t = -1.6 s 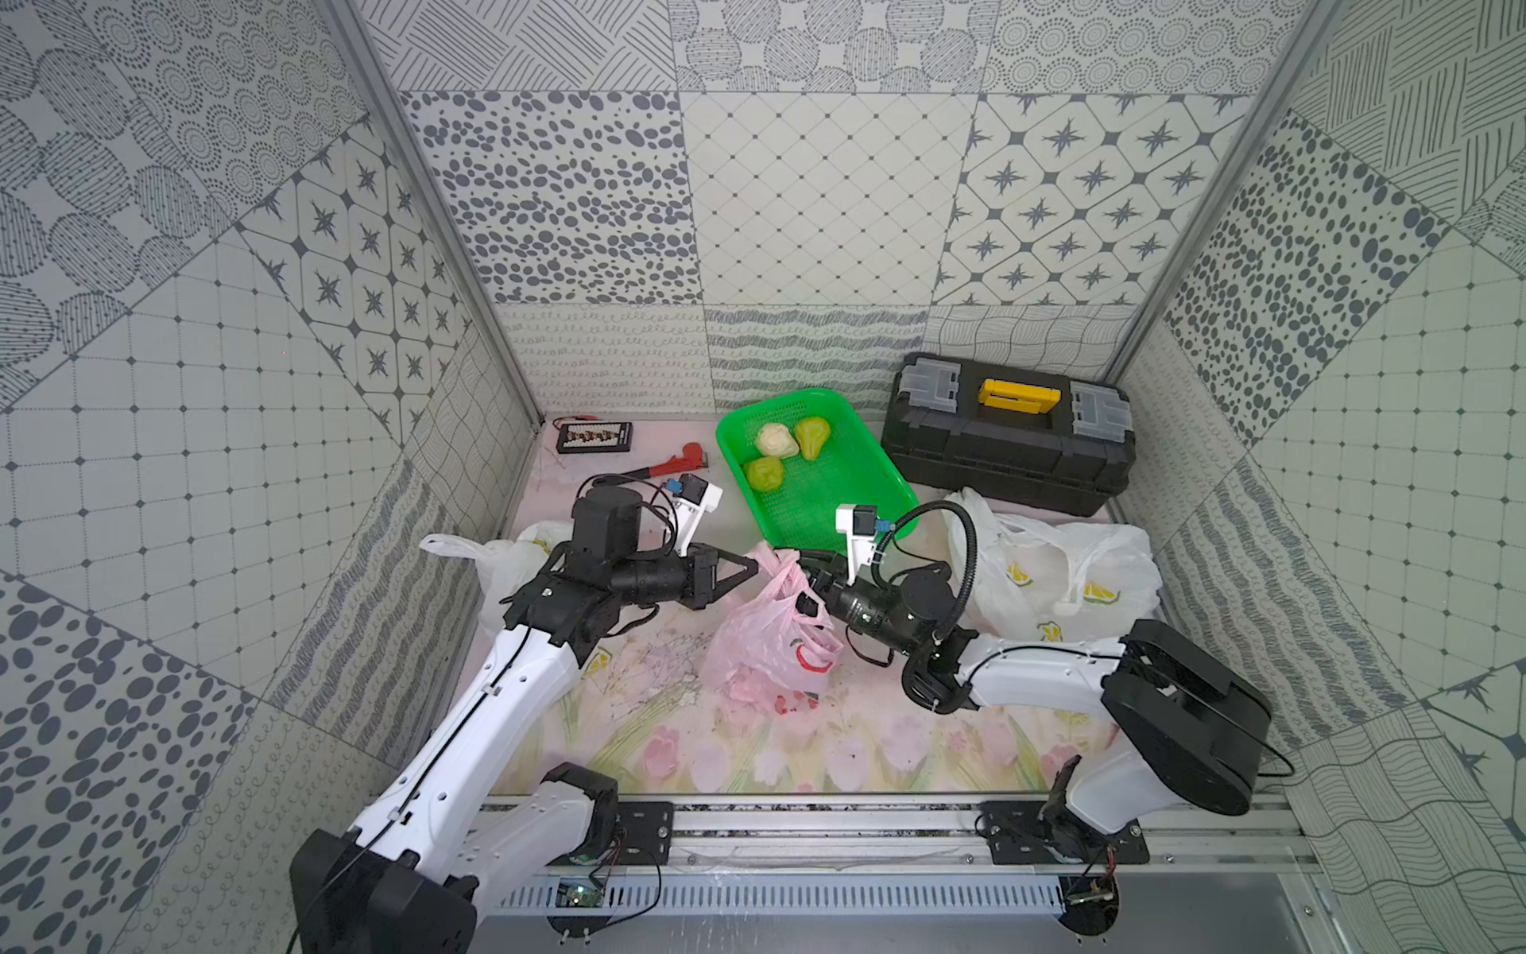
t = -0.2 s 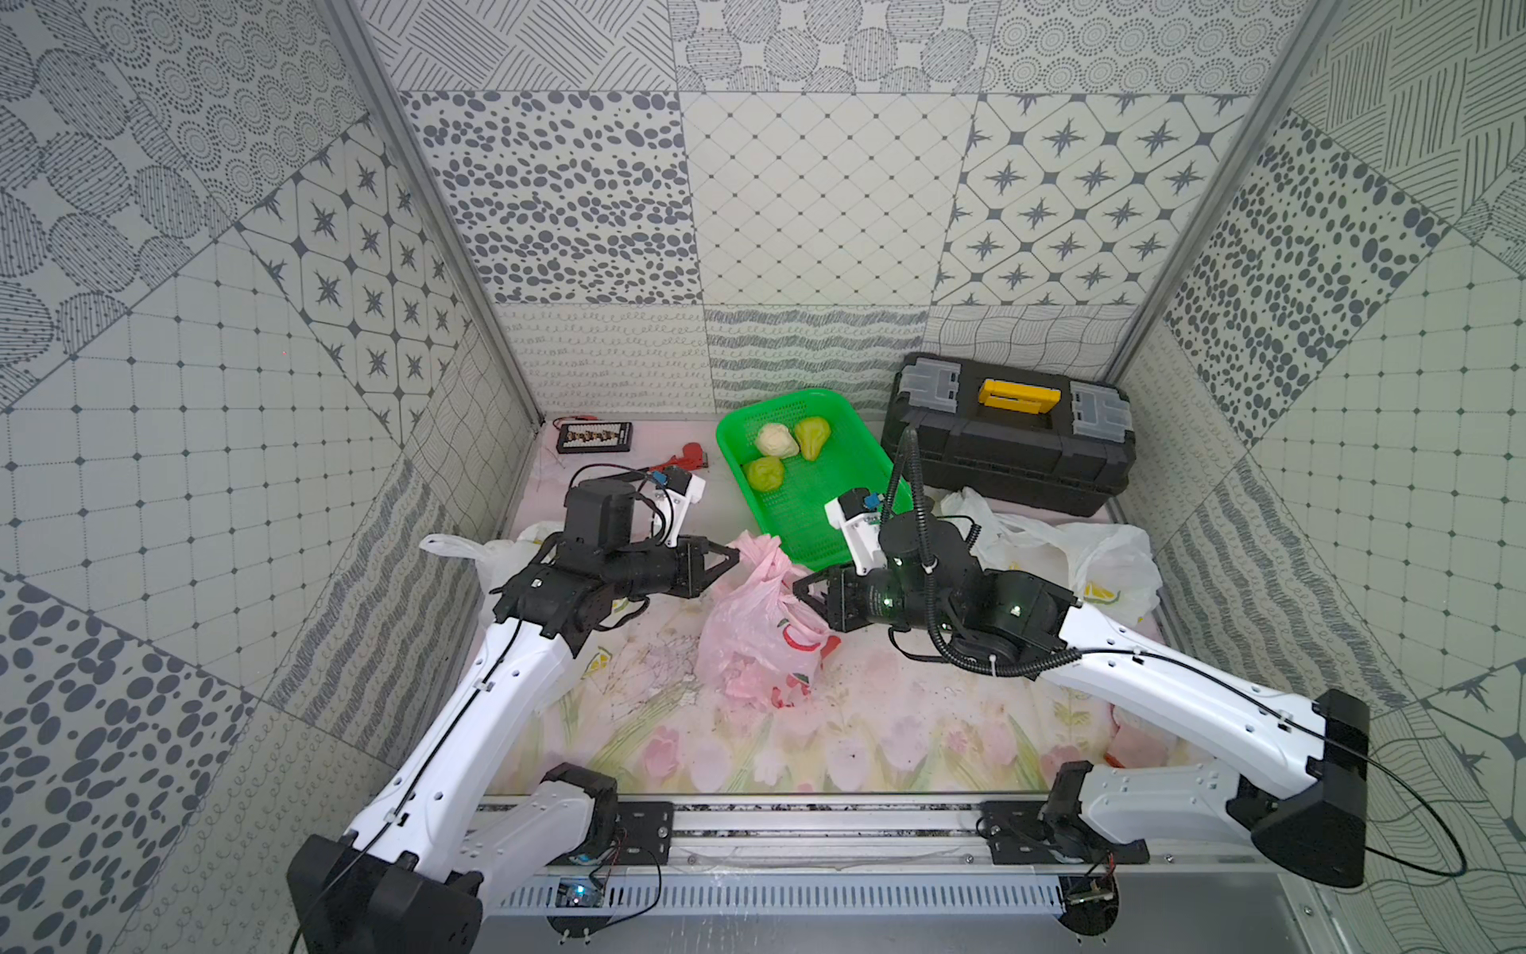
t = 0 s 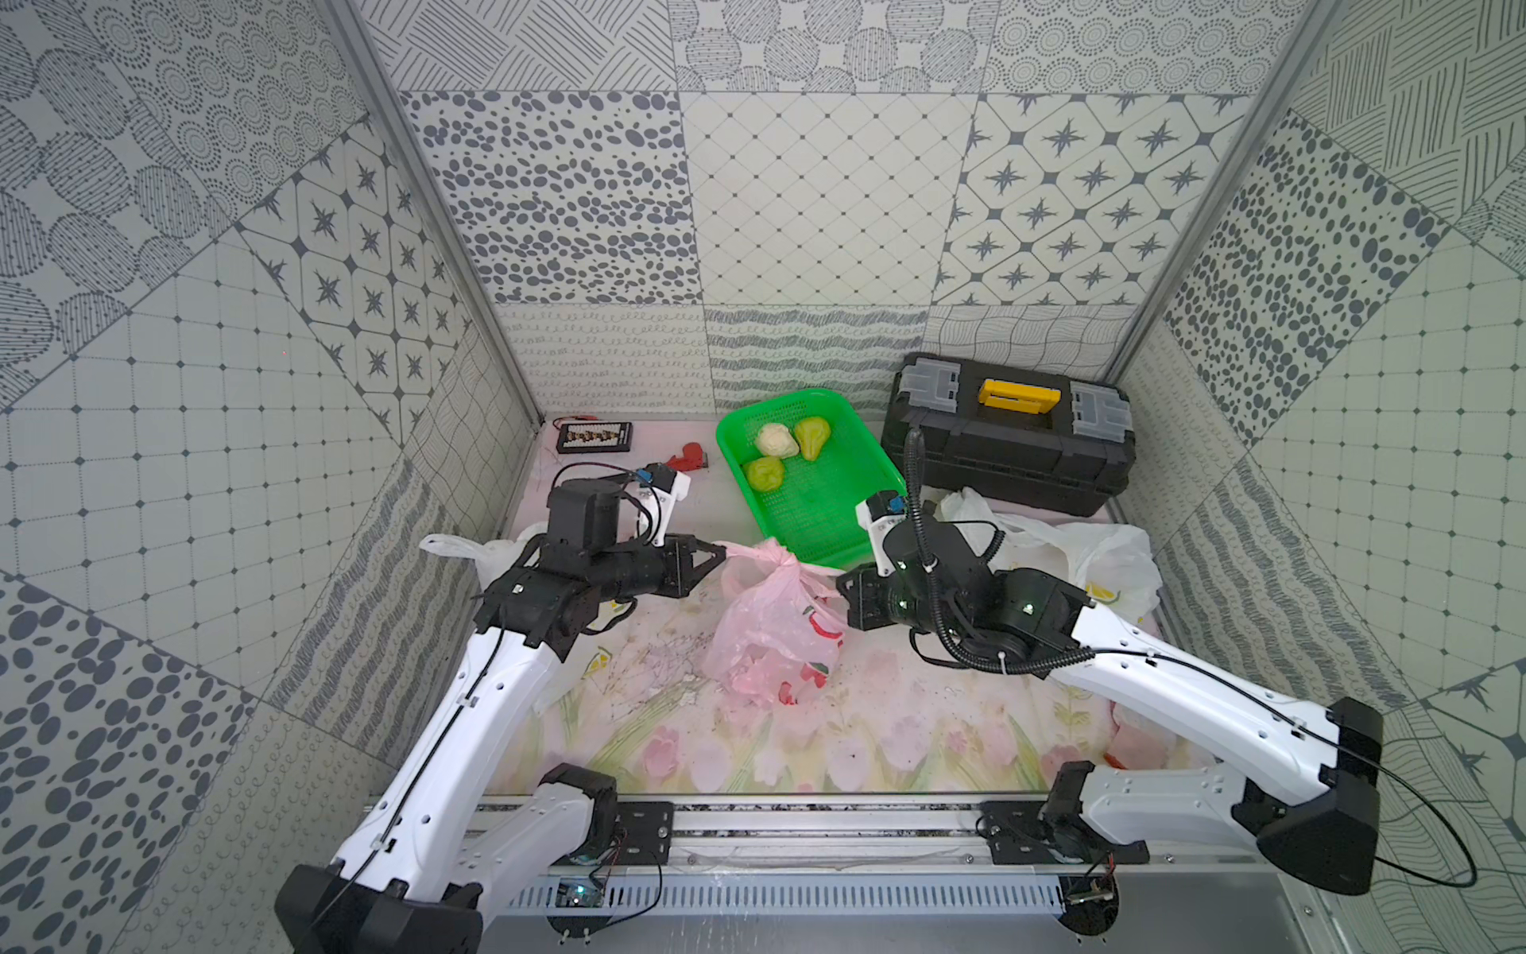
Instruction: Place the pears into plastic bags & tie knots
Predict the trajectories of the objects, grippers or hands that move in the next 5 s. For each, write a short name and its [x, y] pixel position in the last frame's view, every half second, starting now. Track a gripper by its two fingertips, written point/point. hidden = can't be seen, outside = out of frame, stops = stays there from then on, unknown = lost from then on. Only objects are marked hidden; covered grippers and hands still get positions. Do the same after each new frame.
pink plastic bag: [777, 630] [783, 633] [789, 637] [789, 637] [789, 637] [789, 638] [784, 649] [778, 650] [759, 665] [721, 658] [674, 633]
robot's left gripper: [722, 553]/[722, 553] [690, 585]/[690, 585] [689, 606]/[713, 594] [720, 586]/[738, 578] [738, 572]/[754, 568] [739, 560]/[739, 560] [676, 586]/[676, 586] [652, 545]/[690, 540] [762, 628]/[789, 638] [729, 614]/[729, 614] [645, 572]/[651, 571]
robot's right gripper: [839, 581]/[841, 581] [898, 617]/[899, 617] [873, 618]/[874, 618] [869, 617]/[870, 617] [865, 614]/[866, 614] [877, 616]/[878, 616] [900, 630]/[901, 630] [852, 645]/[867, 645] [811, 651]/[828, 650] [752, 629]/[770, 626] [698, 578]/[733, 573]

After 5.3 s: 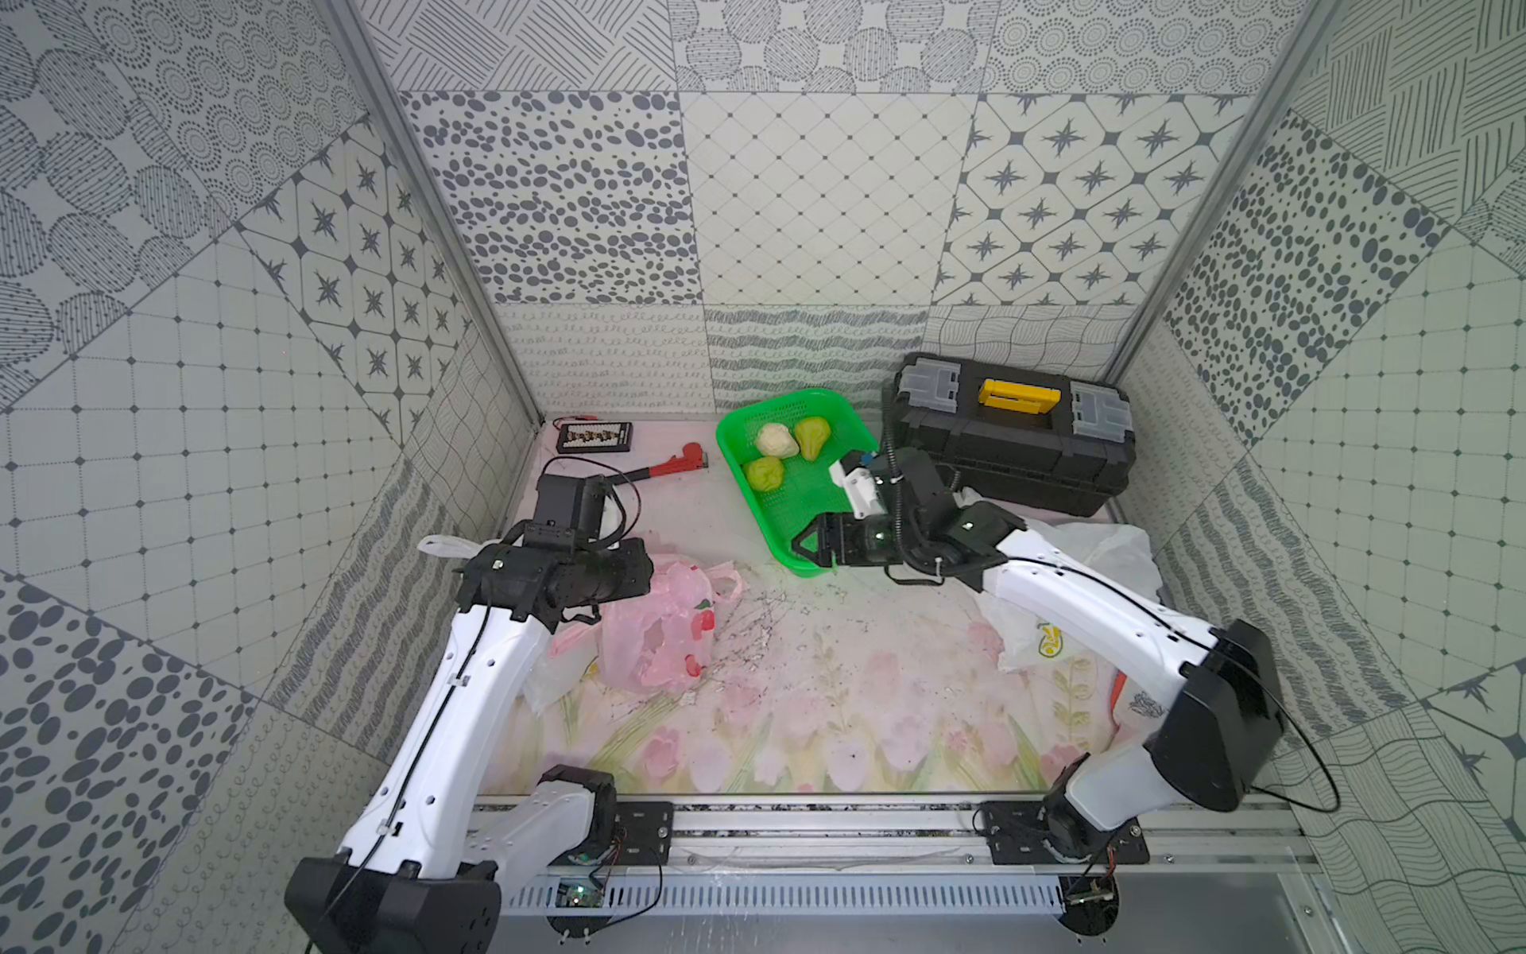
white plastic bag with lemon print: [1063, 589] [1051, 584] [1041, 575] [911, 588] [851, 601] [851, 601] [861, 606] [844, 620] stops
robot's left gripper: [625, 573]/[650, 567] [669, 519]/[698, 518] [750, 539]/[778, 542] [737, 535]/[767, 539] [730, 550]/[764, 551] [761, 557]/[797, 562] [765, 567]/[776, 570] [767, 525]/[778, 528] [787, 552]/[817, 556] [760, 547]/[790, 548] [786, 586]/[822, 583]
robot's right gripper: [792, 546]/[828, 546] [986, 580]/[1036, 595] [995, 593]/[996, 593] [891, 557]/[895, 557] [846, 561]/[878, 559] [856, 572]/[895, 550] [845, 563]/[845, 563] [878, 577]/[878, 577] [865, 570]/[865, 571] [868, 561]/[869, 561] [835, 582]/[835, 583]

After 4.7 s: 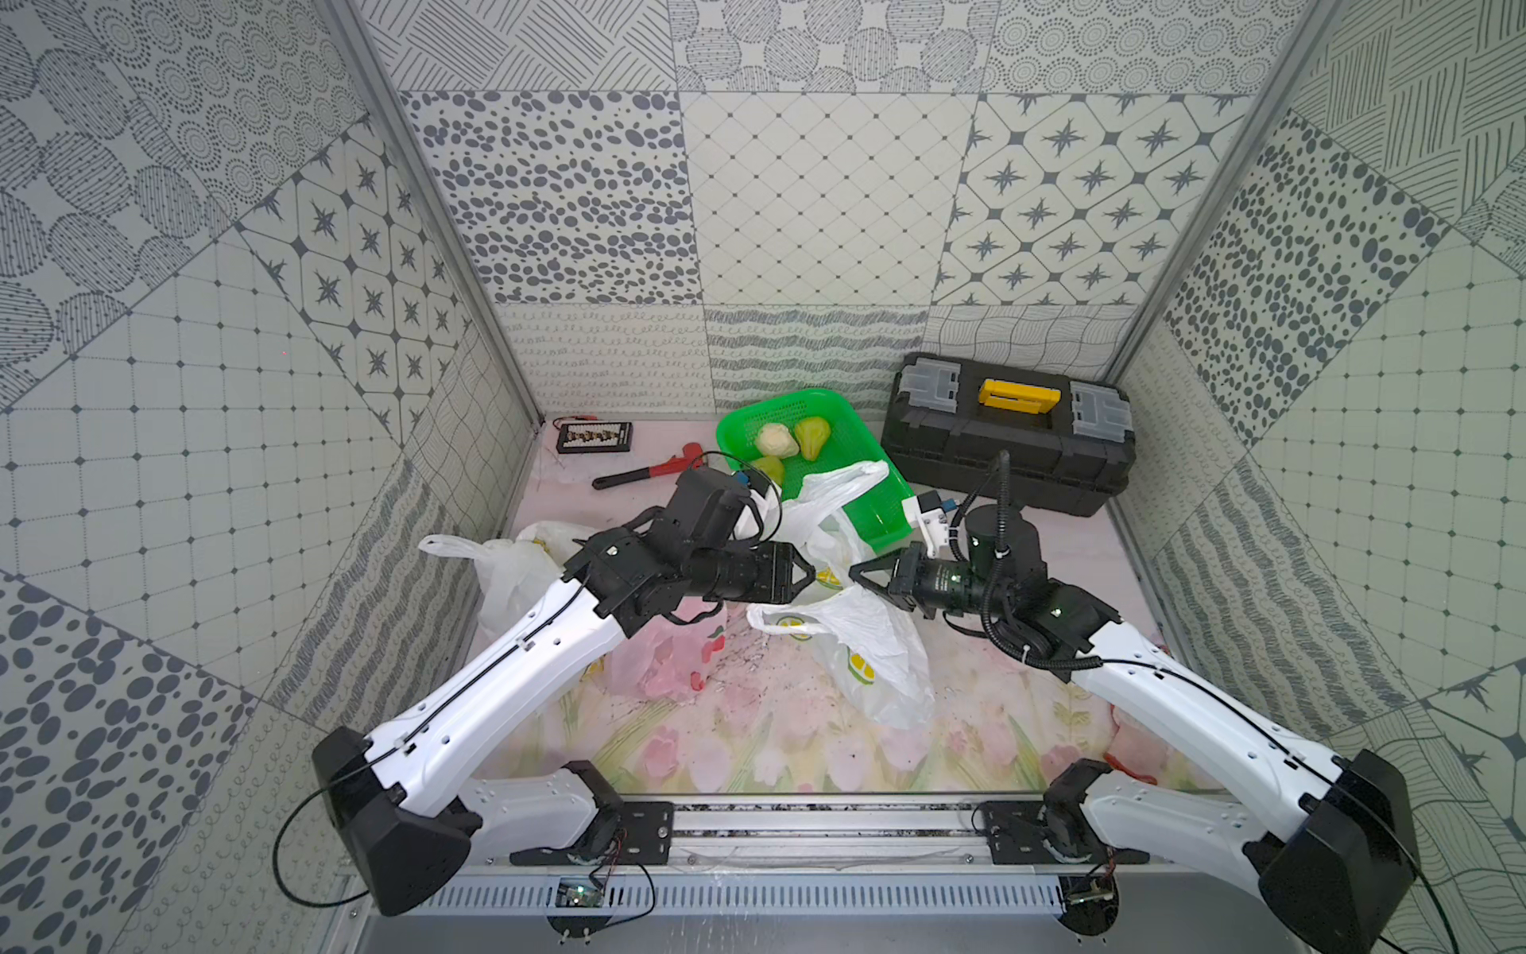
white plastic bag with lemon print: [851, 608] [835, 623] [807, 623] [761, 601] [715, 580] [715, 538] [719, 537] [727, 558] [751, 584] [768, 596] [777, 597]
yellow pear: [763, 475] [763, 475] [763, 475] [763, 475] [763, 475] [763, 475] hidden hidden [825, 482] [794, 501] [787, 582]
robot's left gripper: [781, 574]/[812, 575] [796, 588]/[831, 582] [800, 565]/[800, 565] [734, 560]/[734, 560] [655, 551]/[655, 551] [639, 514]/[639, 514] [657, 514]/[657, 514] [675, 529]/[675, 529] [706, 538]/[706, 538] [731, 533]/[732, 533] [748, 541]/[748, 541]
robot's right gripper: [851, 572]/[851, 572] [832, 582]/[833, 582] [867, 572]/[867, 572] [849, 572]/[854, 575] [865, 465]/[882, 476] [787, 471]/[818, 477] [750, 467]/[781, 471] [764, 475]/[782, 478] [834, 490]/[851, 494] [810, 514]/[823, 511] [778, 578]/[799, 575]

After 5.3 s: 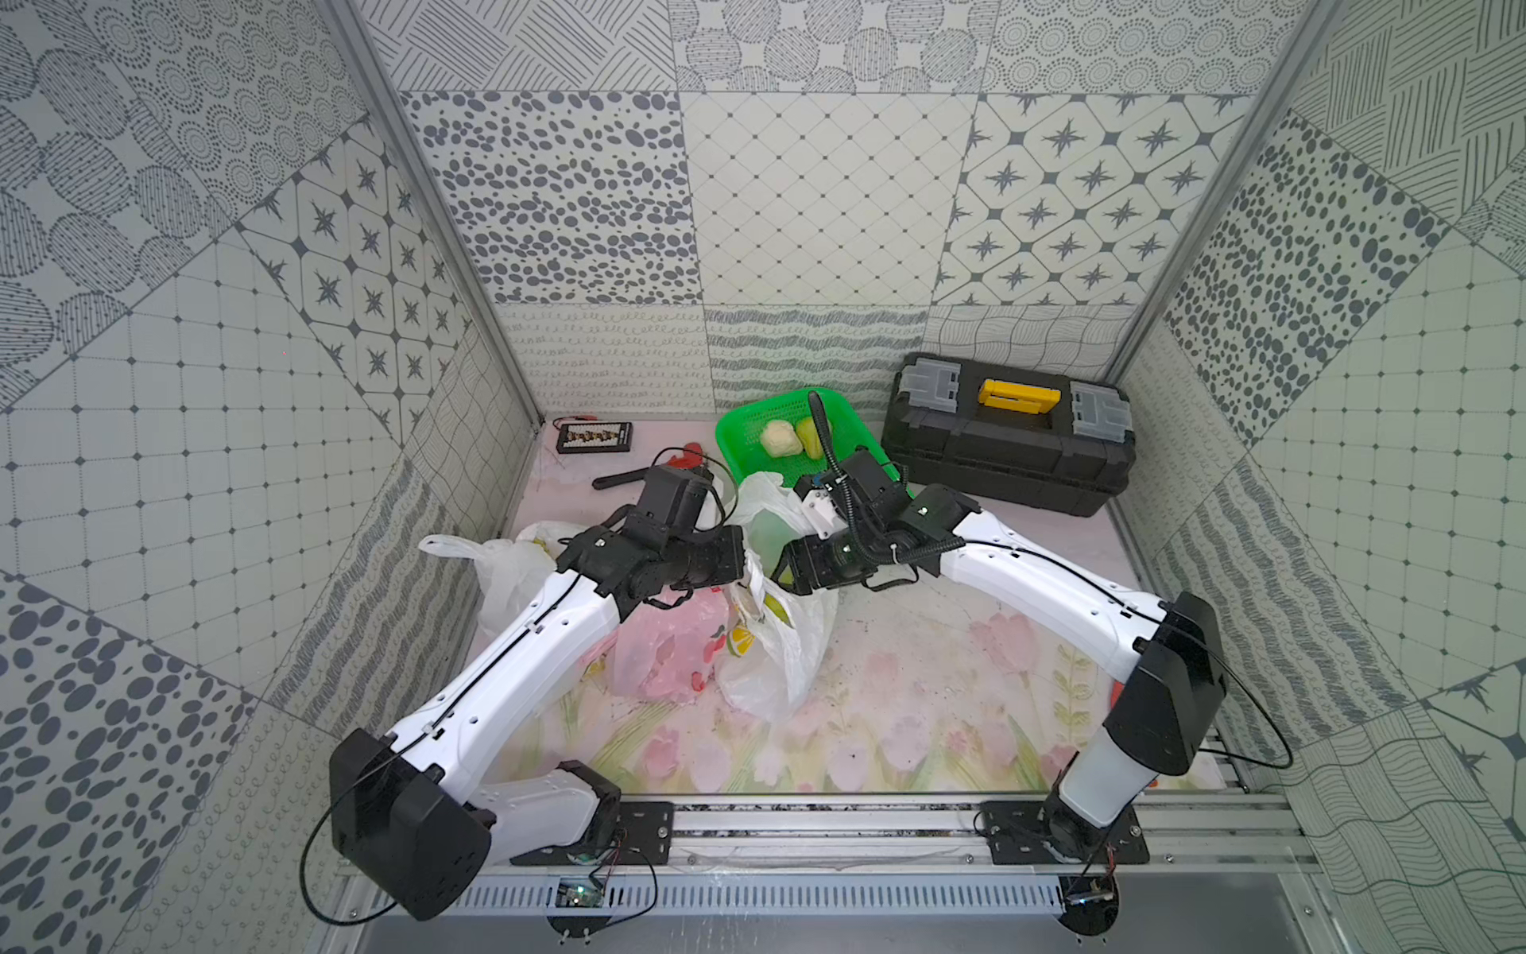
white plastic bag with lemon print: [777, 599] [775, 591] [764, 597] [766, 598] [769, 598] [782, 591] [780, 592] [780, 603] [784, 603] [815, 612] [874, 594]
yellow-green pear: [813, 436] [813, 436] [814, 437] [816, 439] [824, 442] [849, 456] [778, 523] [791, 588] [800, 597] hidden hidden
robot's left gripper: [744, 557]/[744, 557] [702, 560]/[702, 560] [679, 573]/[679, 573] [690, 577]/[690, 577] [693, 578]/[693, 578] [726, 552]/[726, 552] [742, 540]/[742, 540] [756, 556]/[757, 556] [766, 565]/[766, 565] [817, 594]/[817, 594] [880, 578]/[899, 584]
robot's right gripper: [774, 581]/[808, 575] [844, 451]/[873, 459] [810, 442]/[840, 455] [802, 429]/[824, 443] [817, 449]/[827, 455] [846, 474]/[856, 477] [788, 552]/[799, 548] [787, 601]/[816, 592] [837, 568]/[872, 571] [834, 571]/[835, 570] [907, 533]/[908, 533]

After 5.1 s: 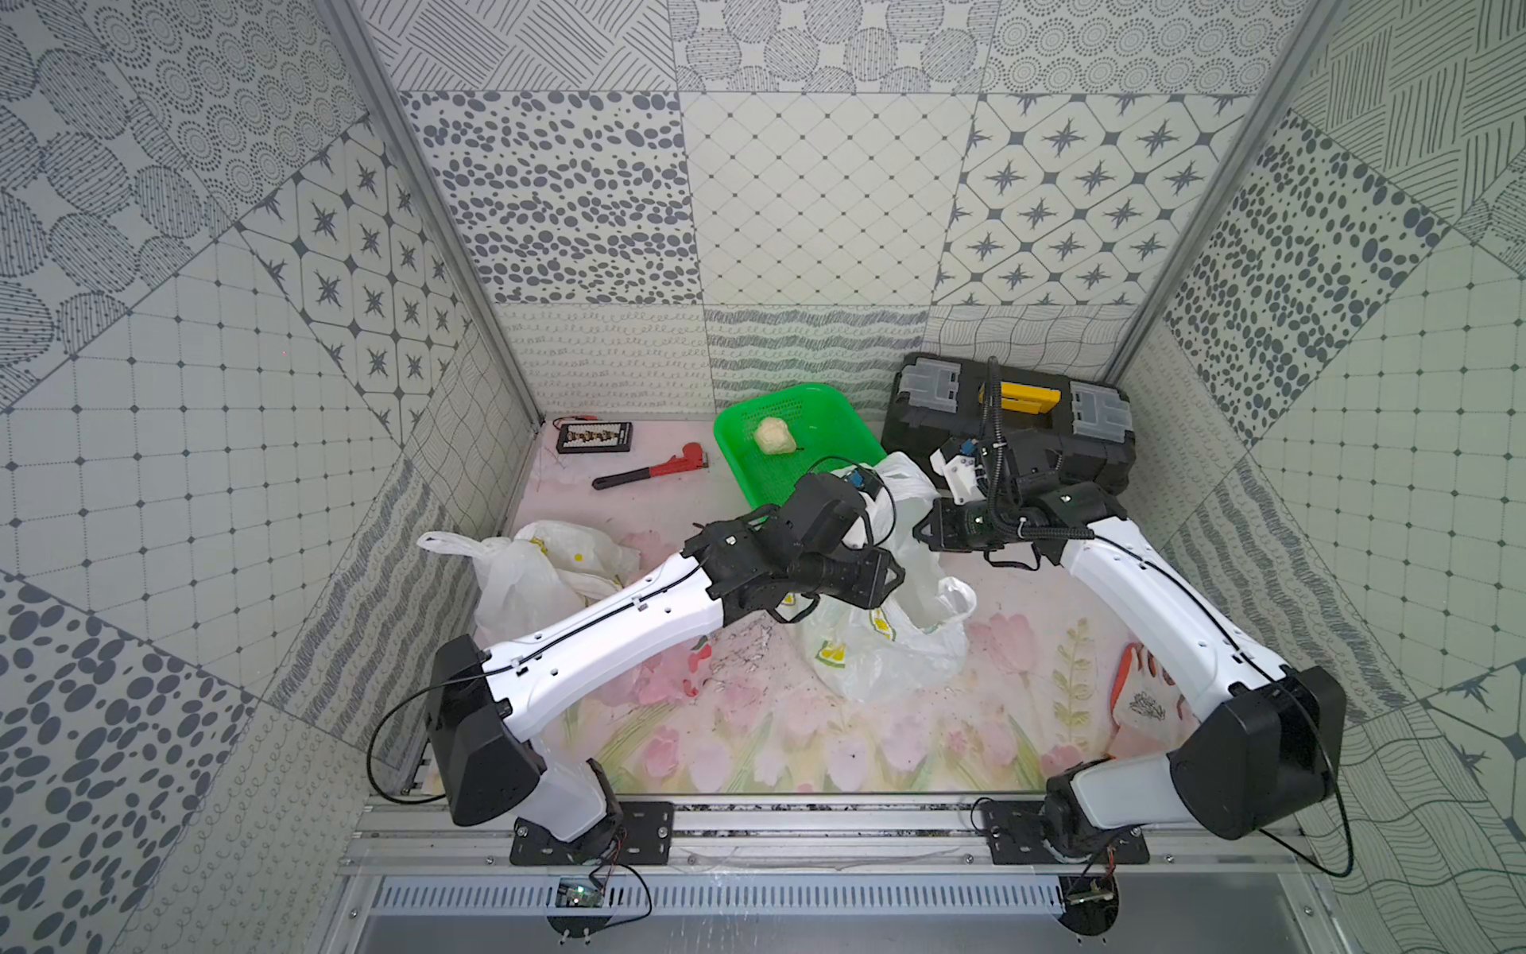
pale cream pear: [772, 436] hidden [772, 436] hidden hidden [770, 434] hidden hidden hidden [798, 390] [843, 458]
robot's left gripper: [877, 568]/[900, 576] [778, 466]/[817, 465] [748, 437]/[791, 431] [748, 460]/[785, 452] [760, 445]/[775, 441] [755, 422]/[776, 418] [746, 420]/[788, 414] [746, 441]/[779, 429] [760, 422]/[779, 413] [808, 393]/[833, 387] [894, 505]/[920, 512]

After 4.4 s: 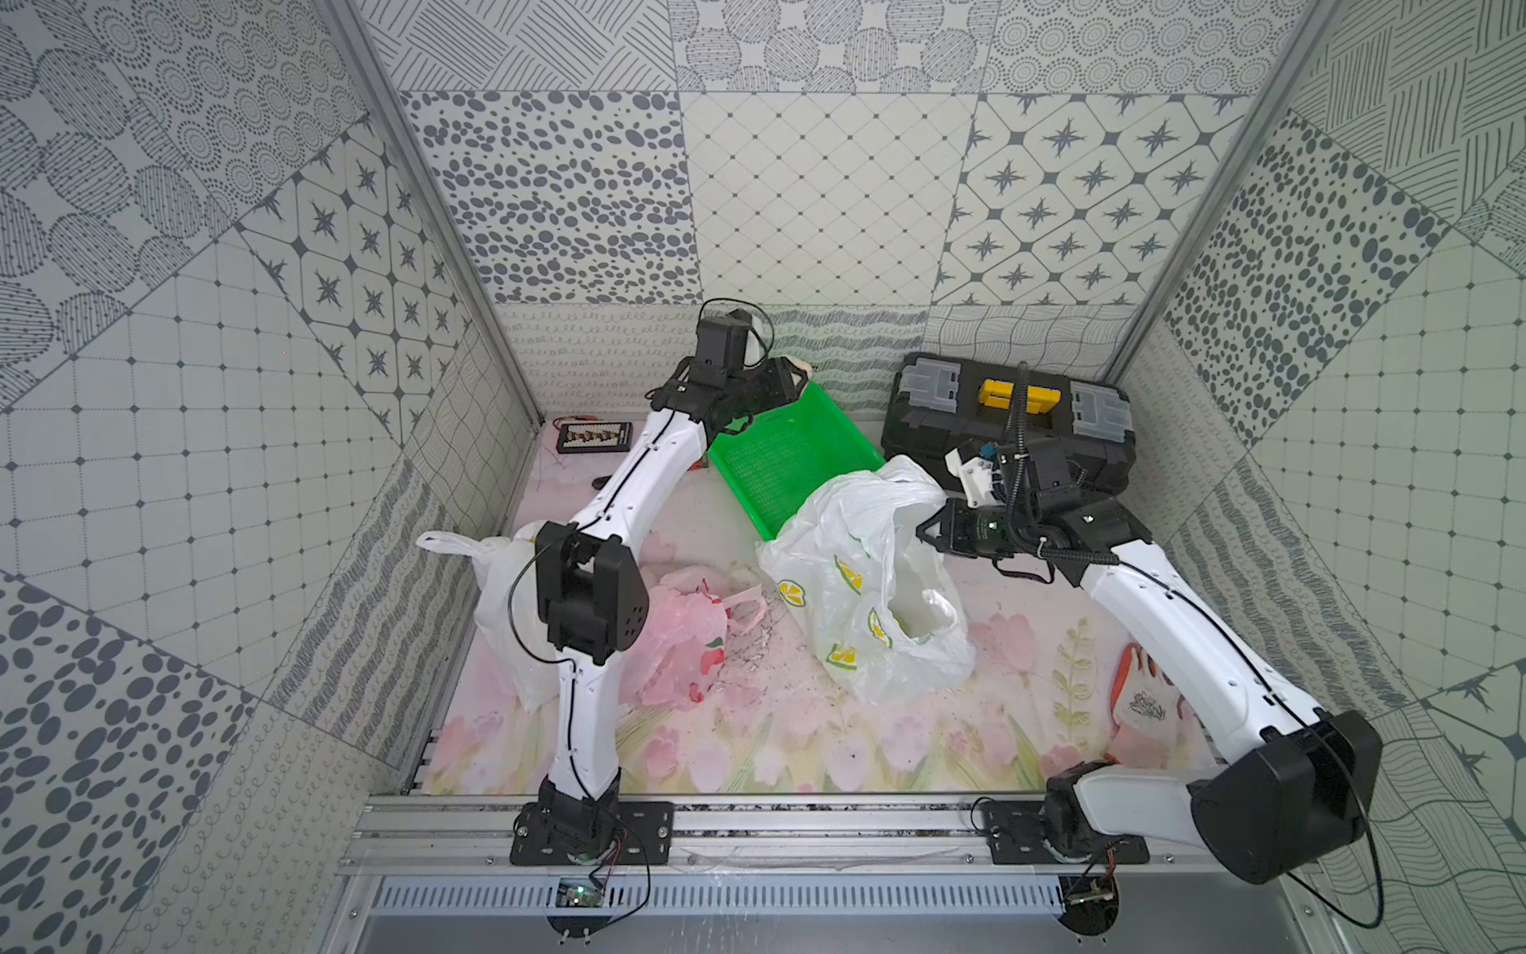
white plastic bag with lemon print: [870, 580] [885, 580] [900, 580] [904, 583] [893, 588] stops
pale cream pear: [789, 377] [834, 445] [879, 513] [901, 558] [894, 565] [894, 570] [891, 580] hidden hidden hidden hidden
robot's left gripper: [783, 387]/[807, 379] [882, 479]/[908, 484] [918, 547]/[943, 553] [877, 567]/[906, 578] [844, 583]/[877, 593] [855, 577]/[890, 582] [888, 587]/[920, 585] [855, 606]/[888, 606] stops
robot's right gripper: [917, 531]/[918, 532] [913, 517]/[915, 517] [918, 517]/[921, 518] [910, 511]/[915, 513] [877, 520]/[883, 523] [882, 514]/[887, 517] [886, 515]/[892, 518] [893, 525]/[901, 531] [894, 524]/[907, 531] stops

